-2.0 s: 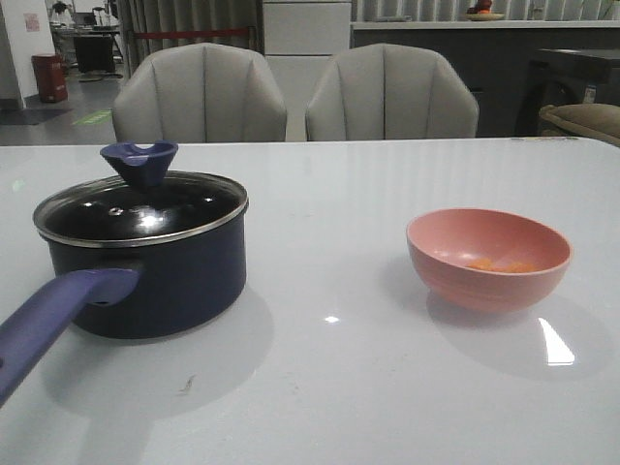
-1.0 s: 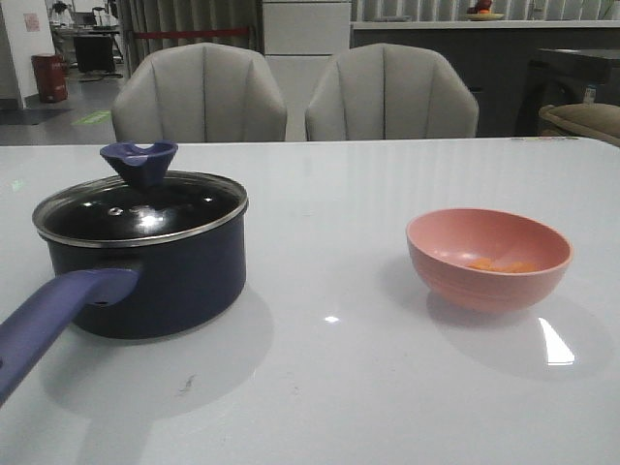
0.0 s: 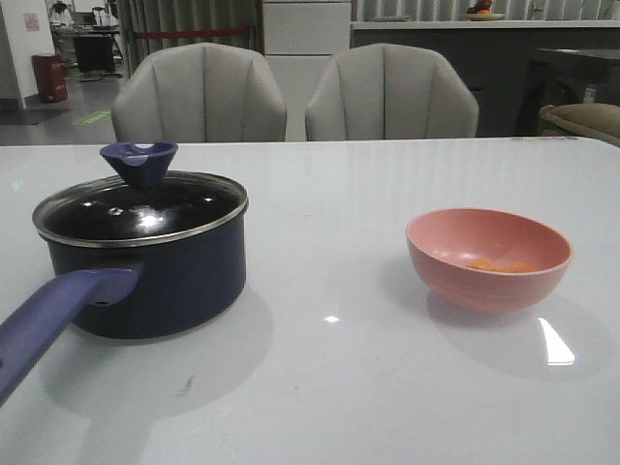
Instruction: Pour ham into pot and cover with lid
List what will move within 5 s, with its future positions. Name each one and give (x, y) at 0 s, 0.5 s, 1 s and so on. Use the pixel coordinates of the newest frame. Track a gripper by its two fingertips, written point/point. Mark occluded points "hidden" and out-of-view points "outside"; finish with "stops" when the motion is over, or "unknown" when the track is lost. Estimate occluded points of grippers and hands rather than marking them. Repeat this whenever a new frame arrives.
left gripper: outside outside outside outside (79, 134)/(171, 139) (96, 148)/(187, 151) (100, 175)/(190, 177) (101, 173)/(188, 175) (102, 171)/(187, 172) outside outside

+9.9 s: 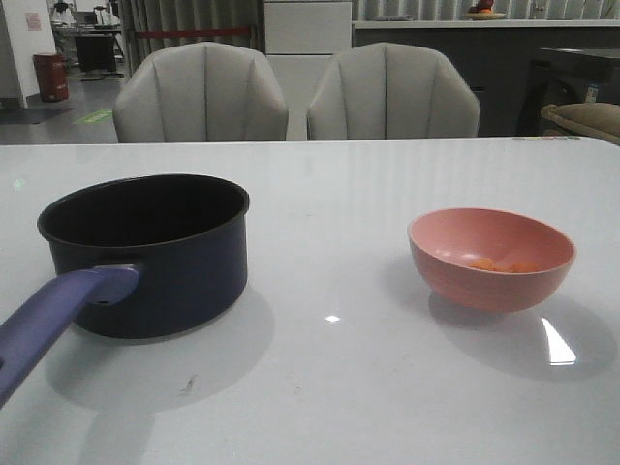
pink bowl: (489, 259) (489, 259) (473, 237) (396, 132) (243, 48) (157, 48) (131, 87) (140, 137) (186, 106) (231, 75) (354, 120)
orange ham slices: (502, 269) (502, 269) (485, 248) (405, 146) (252, 77) (175, 94) (154, 172) hidden hidden hidden hidden
right gripper: outside (529, 243)/(581, 250) (523, 236)/(551, 237) (446, 131)/(471, 132) (300, 35)/(324, 38) (194, 49)/(217, 57) (161, 125)/(183, 134) (177, 190)/(194, 194) (231, 132)/(253, 136) (286, 74)/(312, 77) (406, 112)/(434, 114)

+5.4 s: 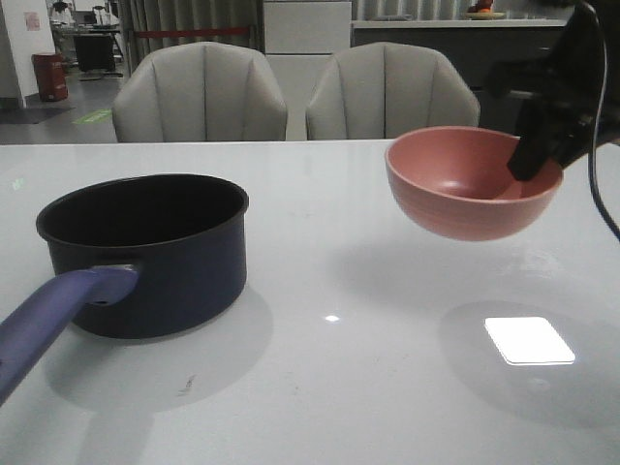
pink bowl: (474, 182) (472, 264) stops
right gripper: (520, 177)/(547, 177) (516, 253)/(543, 252) outside outside outside outside outside outside outside outside outside

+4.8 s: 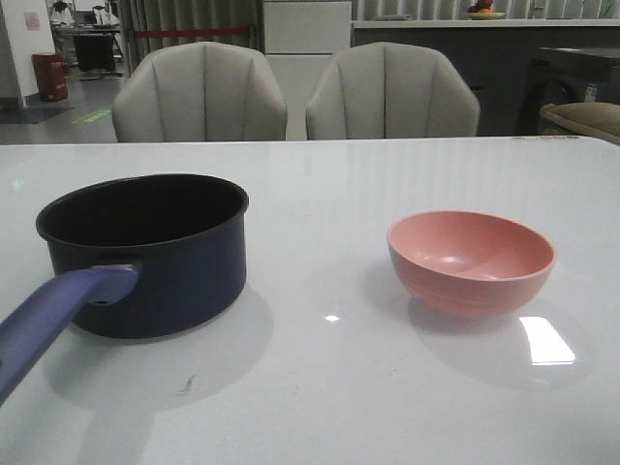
glass lid with blue knob: hidden hidden hidden hidden hidden (101, 139) (123, 155) (136, 183) (143, 199) stops
left gripper: outside outside outside outside outside (58, 113)/(135, 115) (85, 128)/(161, 131) (101, 158)/(175, 161) (108, 169)/(186, 172) (87, 78)/(164, 85) outside

